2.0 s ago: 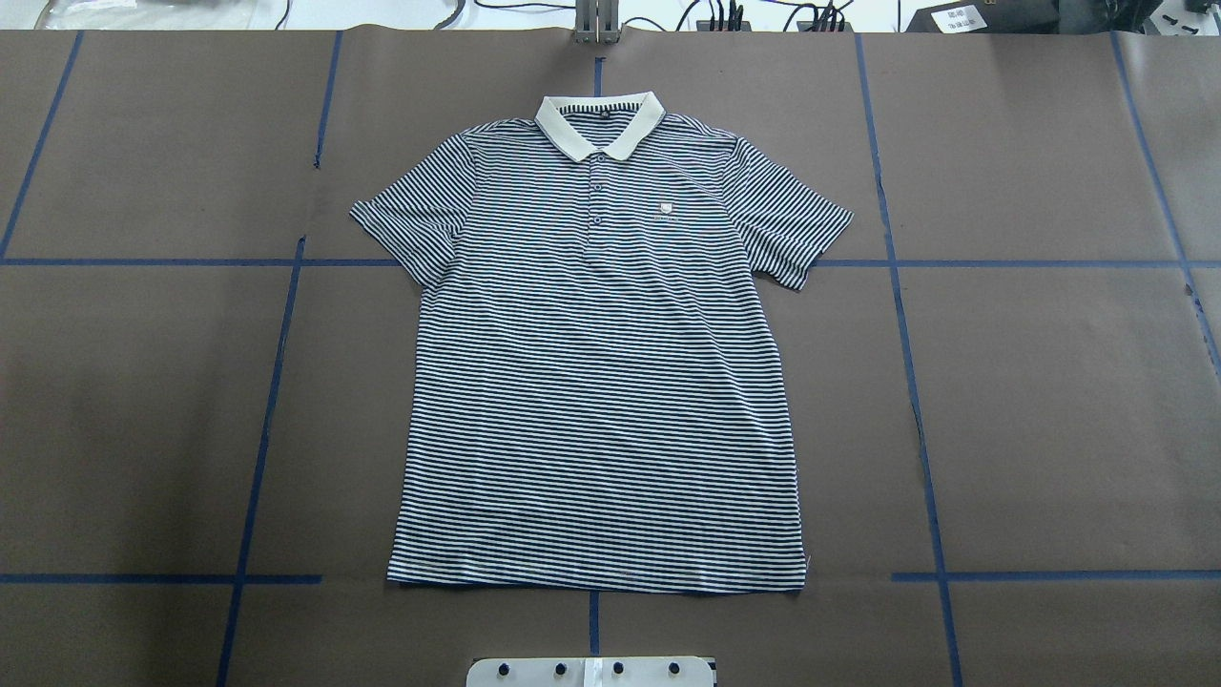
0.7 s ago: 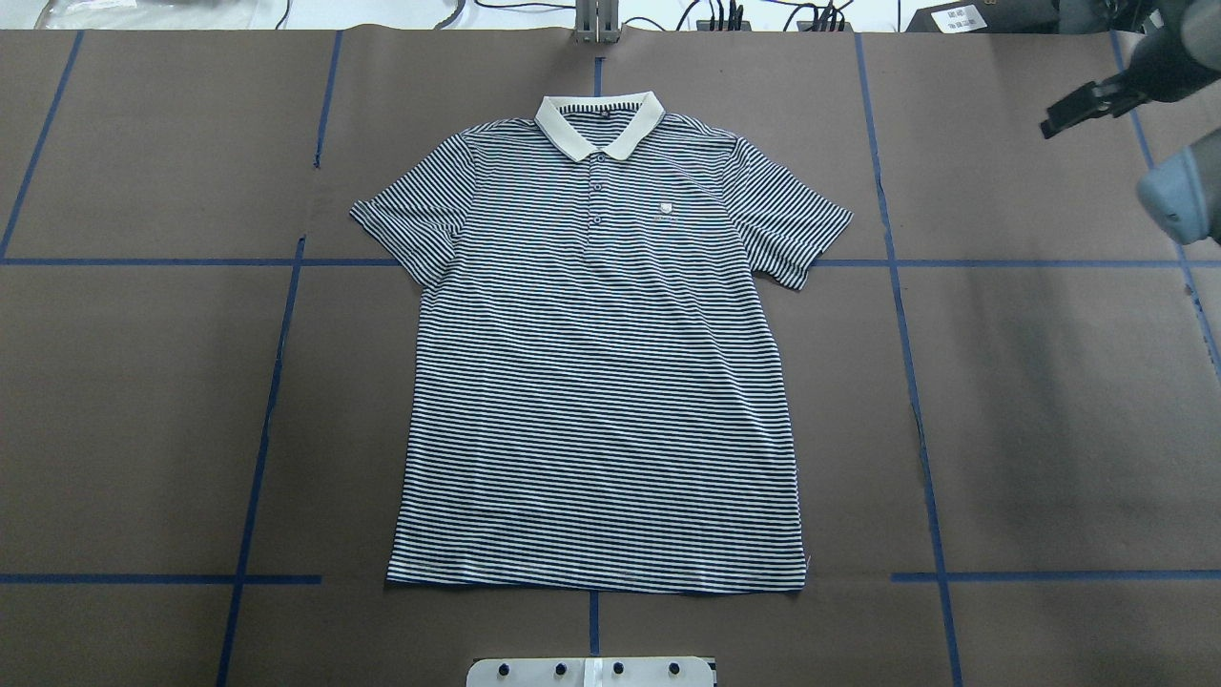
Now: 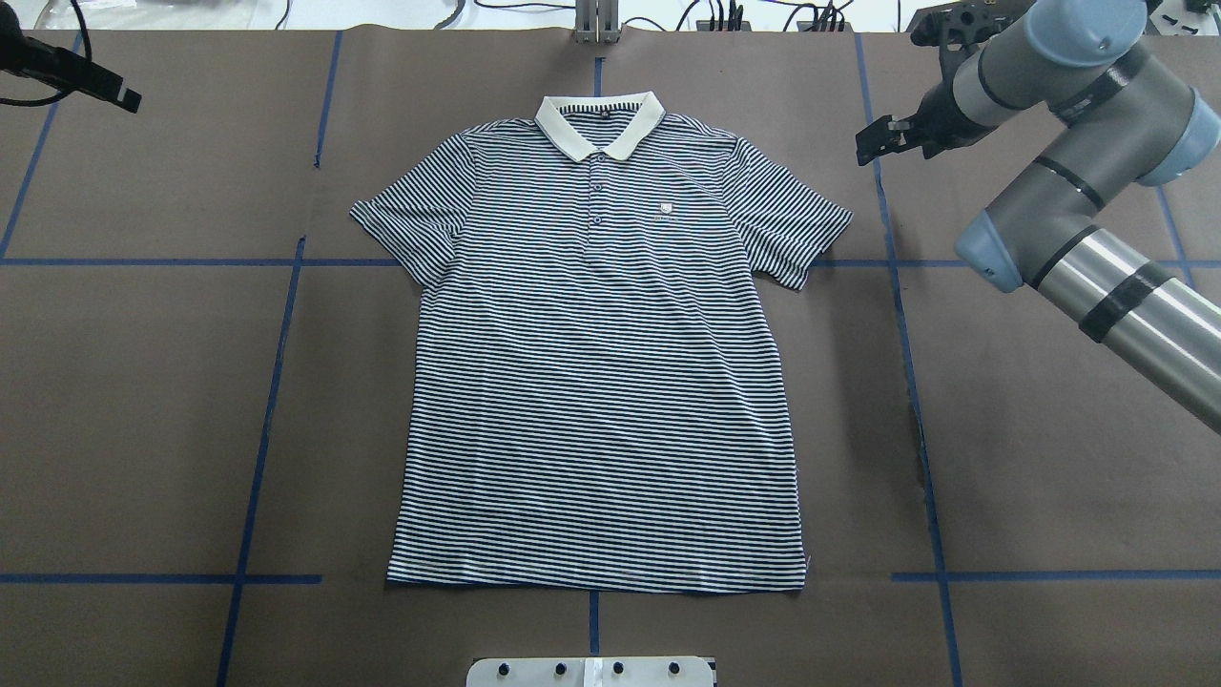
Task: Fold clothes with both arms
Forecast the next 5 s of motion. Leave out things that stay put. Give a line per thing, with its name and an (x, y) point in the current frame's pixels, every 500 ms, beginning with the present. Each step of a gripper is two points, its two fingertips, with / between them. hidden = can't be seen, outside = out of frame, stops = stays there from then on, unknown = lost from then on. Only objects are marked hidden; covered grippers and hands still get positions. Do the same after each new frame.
robot's left gripper: (73, 85)/(135, 105) (145, 99)/(212, 109) (148, 97)/(215, 108) (150, 95)/(217, 106) (151, 93)/(218, 104) (152, 92)/(219, 104) (153, 91)/(220, 102) (152, 91)/(219, 103) (149, 93)/(216, 105) (152, 91)/(220, 102) (166, 90)/(234, 94)
robot's right gripper: (864, 159)/(925, 153) (826, 195)/(886, 192) (813, 206)/(871, 202) (812, 215)/(865, 210) (821, 219)/(862, 215) (832, 217)/(845, 216) (825, 212)/(827, 212) (769, 198)/(771, 198) (683, 167)/(685, 167) (652, 180)/(667, 178) (644, 167)/(704, 160)

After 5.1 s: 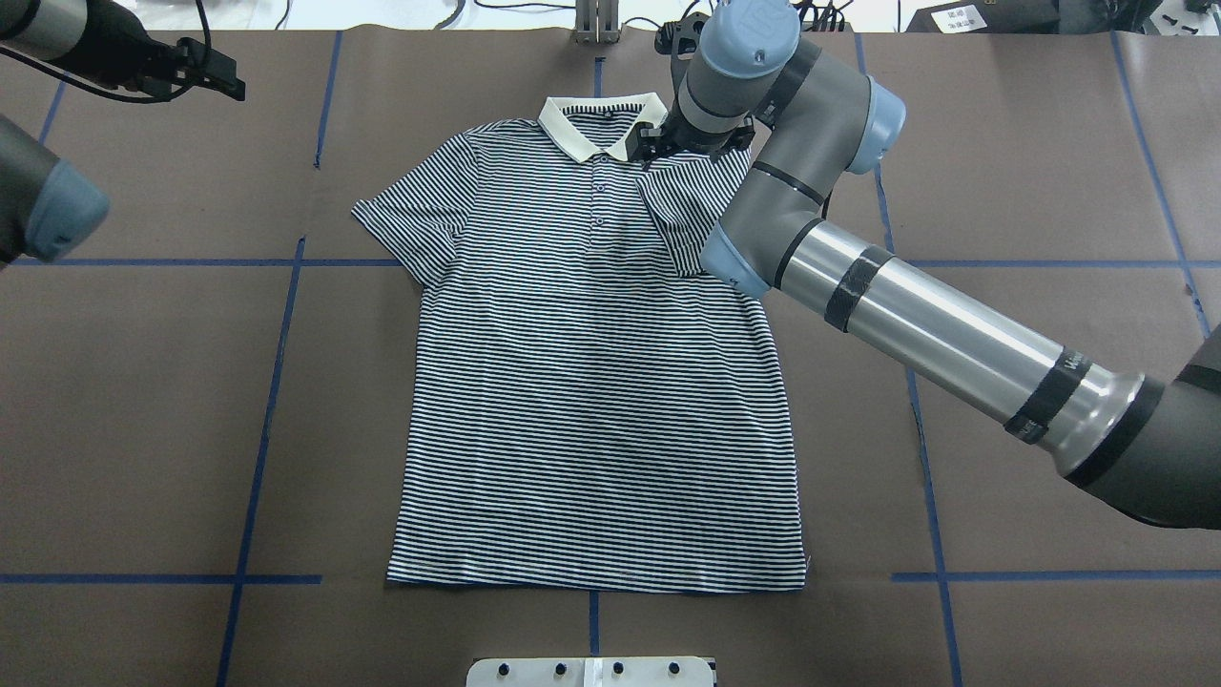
robot's left gripper: (175, 95)/(244, 96) (289, 184)/(355, 169) (327, 225)/(390, 210) (338, 226)/(399, 212) (345, 223)/(399, 212) (355, 220)/(390, 213) (385, 203)/(390, 203) (444, 163)/(446, 163) (506, 158)/(509, 157) (501, 167)/(548, 156) (435, 199)/(503, 192)
robot's right gripper: (649, 165)/(711, 158) (728, 166)/(800, 163) (802, 164)/(876, 159) (811, 168)/(885, 164) (811, 169)/(885, 164) (812, 172)/(885, 167) (815, 177)/(889, 172) (819, 182)/(892, 177) (819, 181)/(892, 176) (821, 181)/(893, 177) (820, 209)/(892, 210)

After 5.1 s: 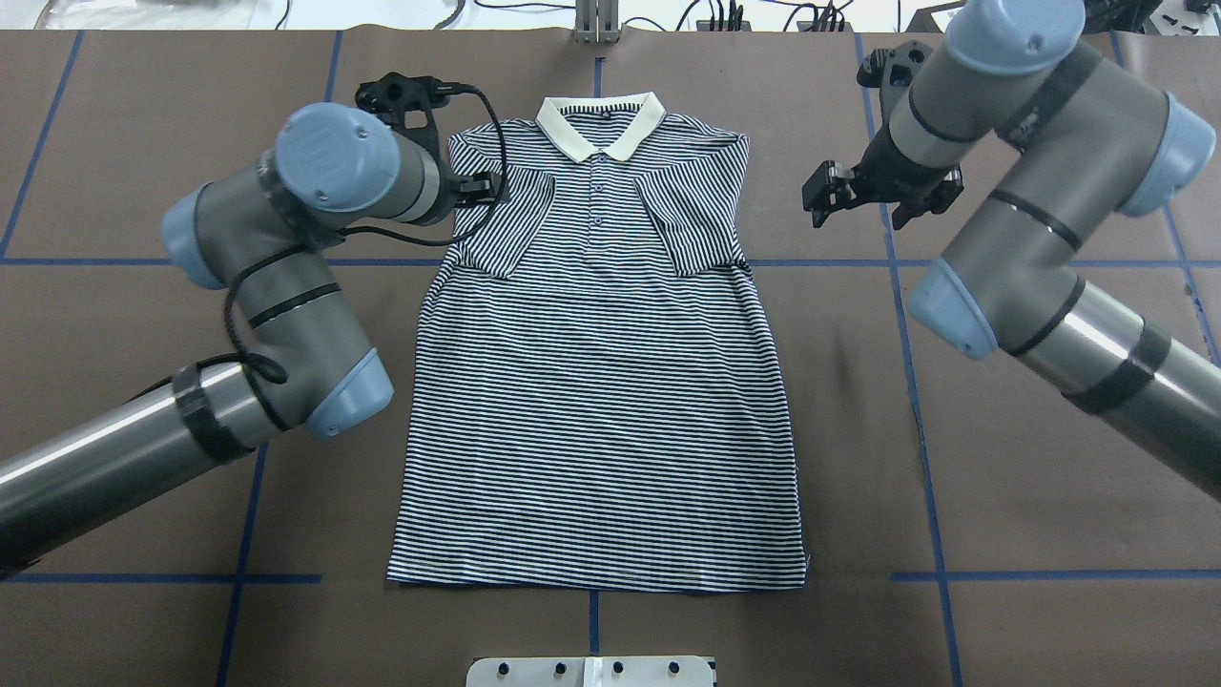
robot's left gripper: (423, 205)/(492, 199) (322, 271)/(396, 269) (295, 283)/(372, 281) (298, 282)/(375, 280) (299, 281)/(376, 279) (300, 282)/(376, 280) (309, 303)/(384, 294) (349, 464)/(420, 441) (362, 576)/(431, 547) (360, 585)/(426, 557) (371, 583)/(430, 559)
robot's right gripper: (818, 226)/(892, 227) (785, 382)/(861, 388) (751, 527)/(828, 534) (759, 564)/(834, 572) (763, 567)/(831, 574) (789, 570)/(798, 571) (786, 566)/(788, 566) (784, 551)/(786, 551) (783, 544)/(785, 545) (783, 537)/(785, 537) (786, 532)/(788, 532)

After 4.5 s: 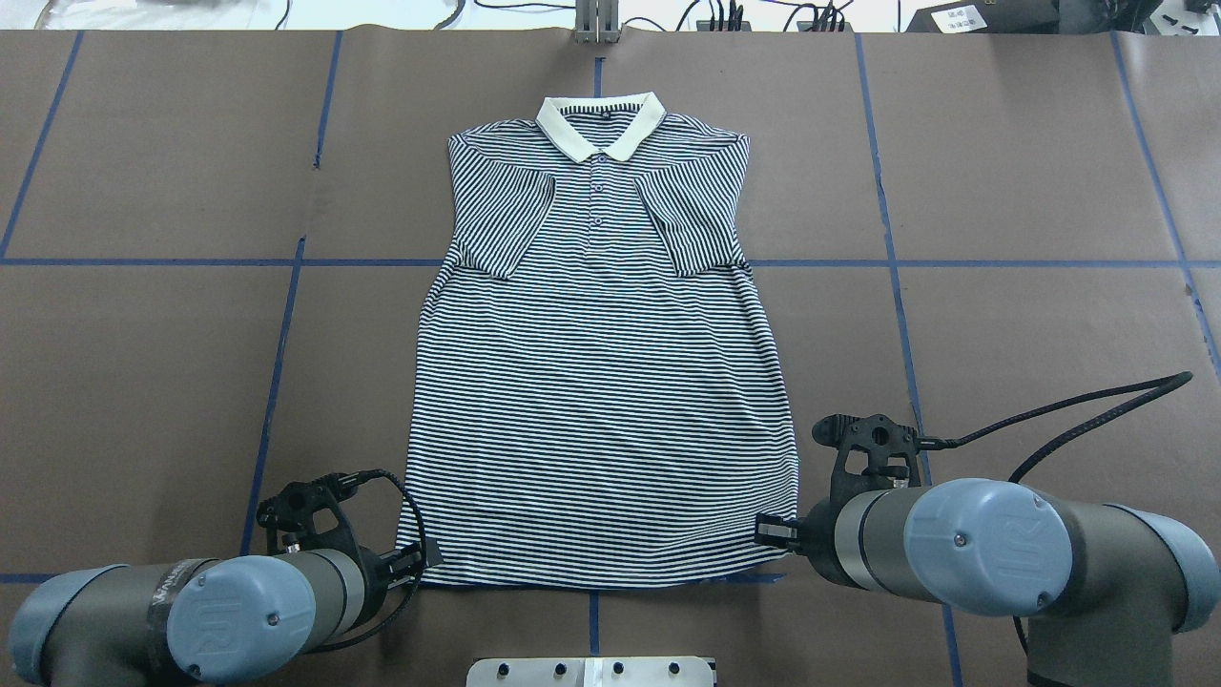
striped polo shirt: (599, 359) (599, 358) (599, 357) (598, 371) (597, 401) (596, 431) (596, 455) (597, 441) (597, 376) (597, 351) (591, 338)
robot's left gripper: (360, 585)/(426, 557) (371, 583)/(430, 559) (397, 575)/(417, 566) (398, 573)/(414, 567) (409, 565)/(411, 565) (405, 594)/(406, 593) outside (376, 652)/(378, 652) (386, 474)/(387, 474) (376, 377)/(378, 377) (389, 270)/(390, 270)
robot's right gripper: (783, 537)/(785, 537) (786, 532)/(788, 532) (788, 528)/(789, 529) (788, 528)/(790, 528) (787, 531)/(788, 531) (790, 572)/(791, 572) (849, 675)/(851, 675) (816, 587)/(818, 587) (791, 376)/(793, 376) (782, 263)/(784, 263) (765, 211)/(766, 211)

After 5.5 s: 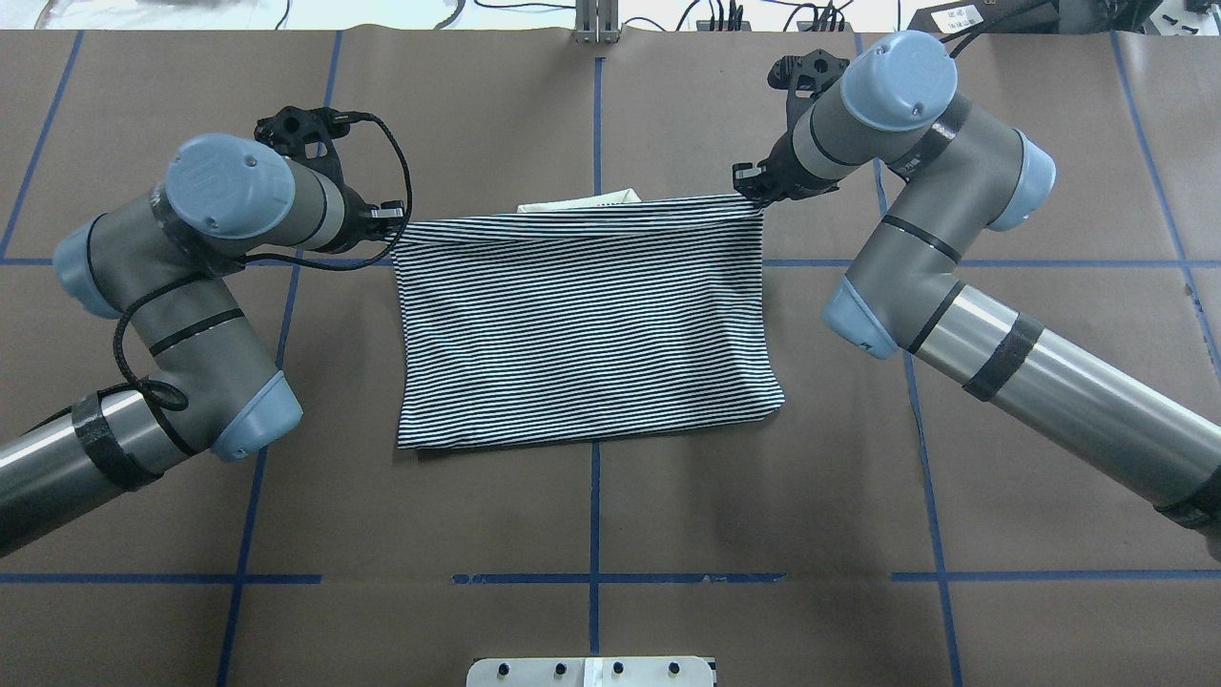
striped polo shirt: (586, 324) (586, 326) (587, 327) (588, 328) (588, 328) (588, 328) (588, 328) (587, 328) (590, 331) (601, 338) (694, 450)
robot's left gripper: (378, 233)/(379, 232) (386, 227)/(387, 227) (388, 228)/(405, 225) (363, 234)/(430, 222) (373, 232)/(442, 218) (384, 231)/(454, 215) (392, 234)/(462, 217) (390, 235)/(461, 219) (388, 237)/(458, 220) (392, 234)/(462, 218) (401, 246)/(471, 231)
robot's right gripper: (758, 201)/(760, 201) (749, 195)/(750, 195) (739, 197)/(750, 197) (712, 213)/(769, 216) (722, 289)/(789, 298) (730, 364)/(800, 373) (733, 390)/(803, 396) (730, 396)/(790, 401) (752, 402)/(756, 402) (776, 422)/(779, 422) (853, 573)/(855, 573)

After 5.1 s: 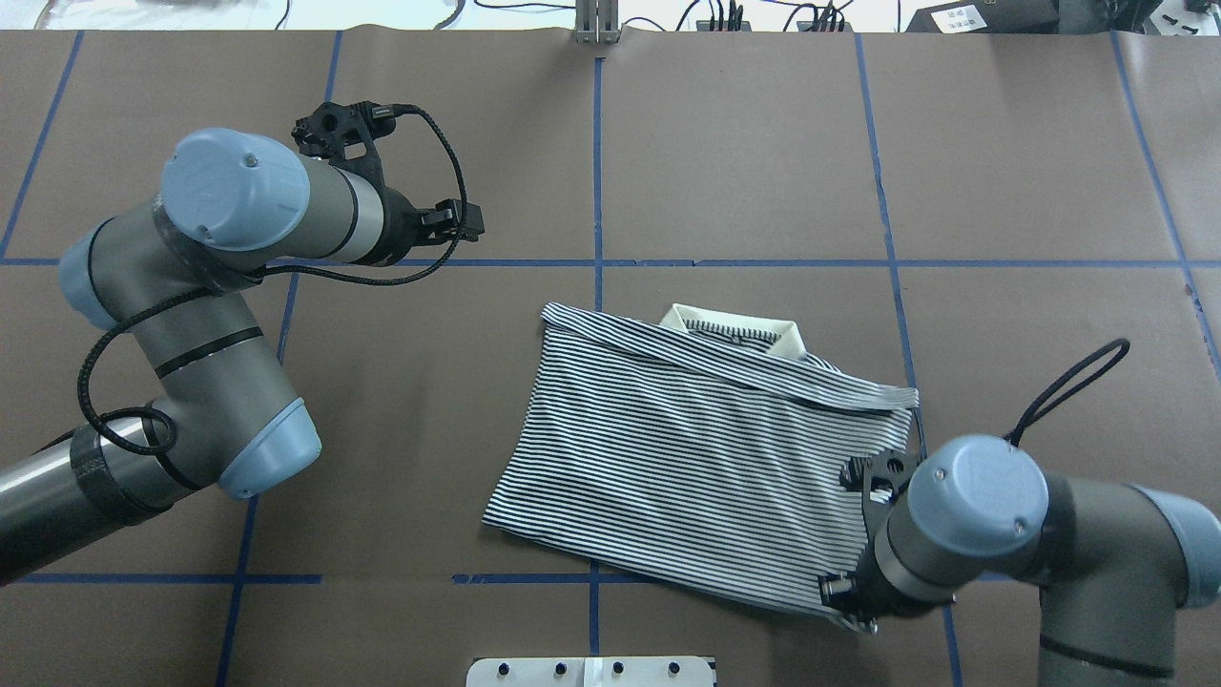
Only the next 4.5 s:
striped polo shirt: (706, 464) (736, 531) (736, 531) (736, 531) (737, 531) (738, 531) (739, 530) (716, 508) (655, 454) (591, 386)
robot's left gripper: (402, 248)/(472, 233) (409, 264)/(479, 250) (453, 371)/(523, 351) (473, 507)/(543, 474) (480, 553)/(550, 520) (491, 550)/(551, 522) (524, 535)/(527, 533) (508, 478)/(509, 478) (454, 350)/(455, 350) (464, 213)/(466, 212)
robot's right gripper: (859, 604)/(861, 604) outside (771, 633)/(854, 645) (748, 505)/(831, 526) (742, 472)/(825, 496) (742, 465)/(824, 489) (743, 462)/(825, 487) (747, 444)/(829, 471) (748, 414)/(830, 443) (749, 403)/(831, 433)

